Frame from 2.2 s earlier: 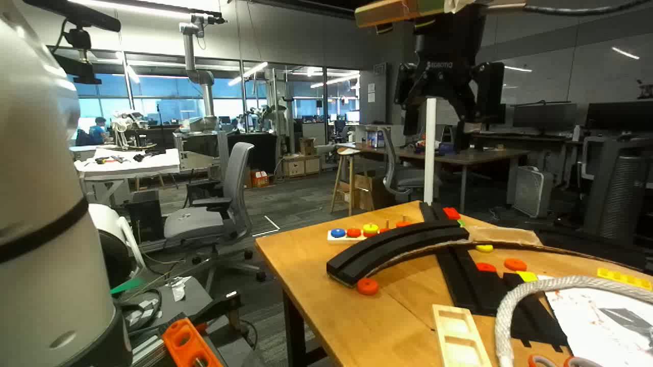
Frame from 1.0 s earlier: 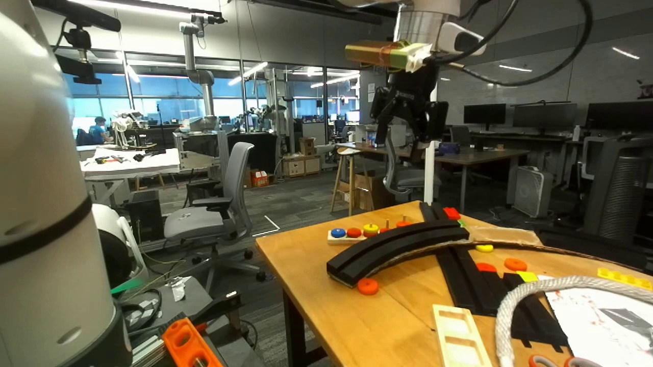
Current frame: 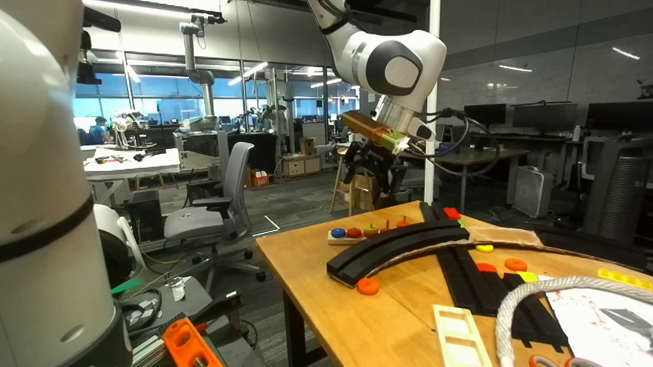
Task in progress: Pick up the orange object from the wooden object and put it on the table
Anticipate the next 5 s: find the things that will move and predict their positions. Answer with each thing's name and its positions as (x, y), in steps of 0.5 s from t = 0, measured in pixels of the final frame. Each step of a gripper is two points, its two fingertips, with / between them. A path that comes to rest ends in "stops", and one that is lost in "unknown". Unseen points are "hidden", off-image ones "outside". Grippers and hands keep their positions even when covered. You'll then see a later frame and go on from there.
large orange disc: (367, 285) (367, 285) (367, 285) (377, 292) (389, 299) (394, 302) stops
black curved track piece: (592, 247) (592, 247) (592, 247) (585, 243) (577, 239) stops
gripper: (374, 205)/(348, 185) (368, 227)/(342, 204) (366, 238)/(341, 214) (375, 241)/(351, 223) (379, 244)/(356, 227) (386, 229)/(361, 215) (391, 202)/(364, 190) (399, 212)/(376, 198) (407, 223)/(390, 209) (409, 225)/(395, 211) (409, 230)/(396, 215)

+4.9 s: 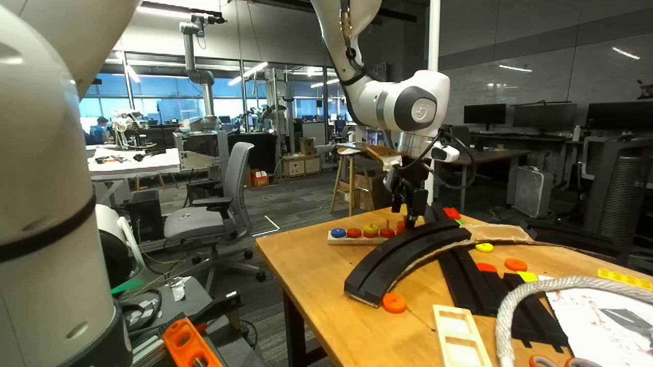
small orange ring: (403, 224) (403, 224) (403, 224) (403, 224) (403, 224) (402, 224) (402, 222) (403, 217) (404, 213) (386, 214) (365, 217)
gripper: (409, 228)/(396, 213) (408, 233)/(395, 218) (408, 234)/(395, 218) (409, 233)/(395, 218) (412, 231)/(397, 216) (410, 231)/(399, 220) (408, 231)/(401, 224) (412, 227)/(405, 221) (412, 219)/(404, 214) (400, 213)/(392, 207) (369, 226)/(363, 218)

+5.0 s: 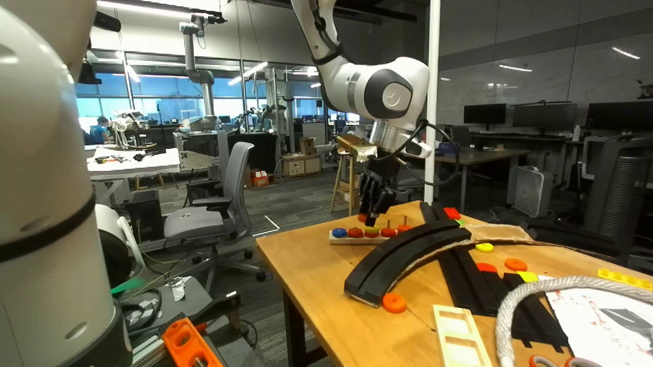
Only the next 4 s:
small orange ring: (365, 217) (353, 235) (354, 248) stops
gripper: (369, 226)/(363, 218) (356, 243)/(350, 235) (357, 255)/(351, 247) (363, 258)/(355, 244) (376, 242)/(363, 226) (379, 200)/(367, 189) (399, 164)/(392, 155) (415, 144)/(395, 137) (382, 100)/(347, 109)

